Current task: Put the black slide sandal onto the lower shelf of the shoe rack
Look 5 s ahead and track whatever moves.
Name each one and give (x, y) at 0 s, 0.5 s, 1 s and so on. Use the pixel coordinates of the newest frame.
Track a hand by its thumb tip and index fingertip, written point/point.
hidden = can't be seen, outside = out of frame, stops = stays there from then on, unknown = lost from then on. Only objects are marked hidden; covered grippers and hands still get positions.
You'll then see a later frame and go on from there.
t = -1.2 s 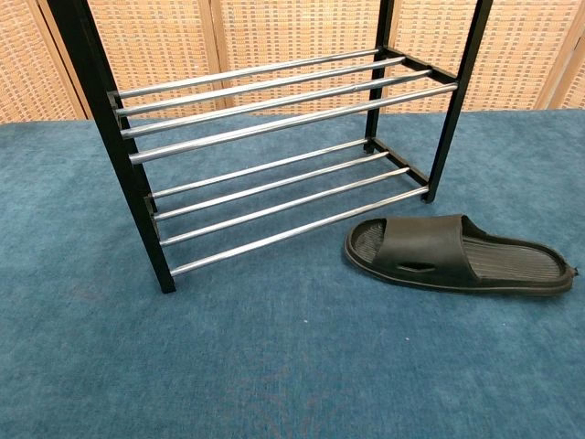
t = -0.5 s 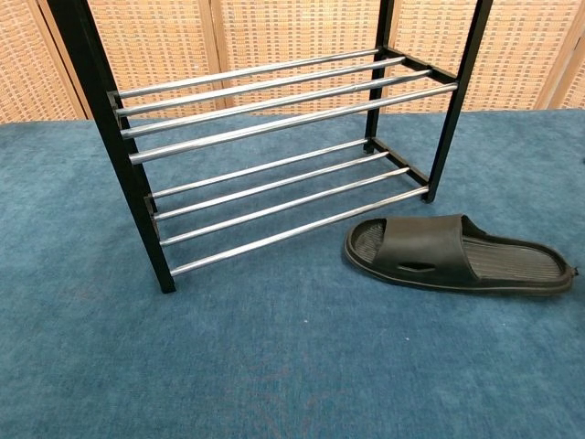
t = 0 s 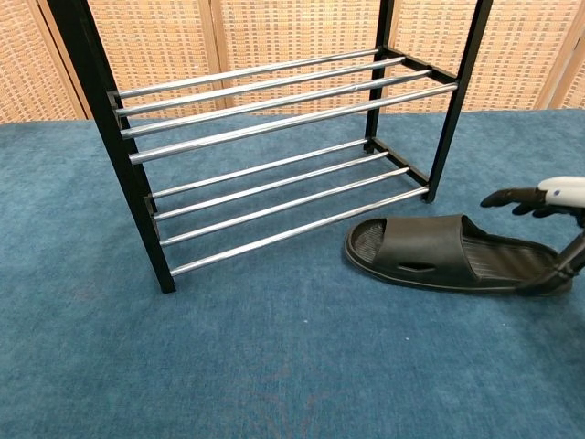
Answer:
black slide sandal: (454, 257) (454, 257) (455, 254) (460, 232) (420, 188) (373, 184) (367, 171) (350, 161) (327, 154) (315, 159) (304, 175)
five-fingered robot hand: (517, 290)/(482, 204) (497, 303)/(474, 240) (489, 289)/(474, 241) (492, 267)/(494, 219) (437, 220)/(461, 183) (379, 212)/(407, 178) (367, 197)/(396, 165) (349, 188)/(379, 157) (327, 181)/(357, 151) (316, 187)/(346, 156) (305, 202)/(333, 167)

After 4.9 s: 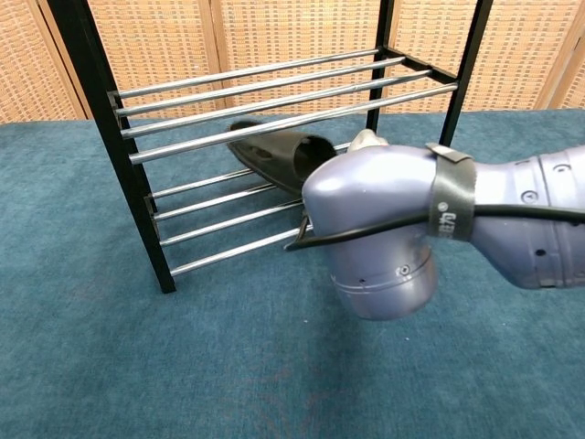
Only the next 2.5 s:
five-fingered robot hand: (307, 201)/(335, 167) (299, 205)/(329, 166) (304, 219)/(335, 162) (333, 239)/(350, 166) (367, 251)/(366, 168) outside

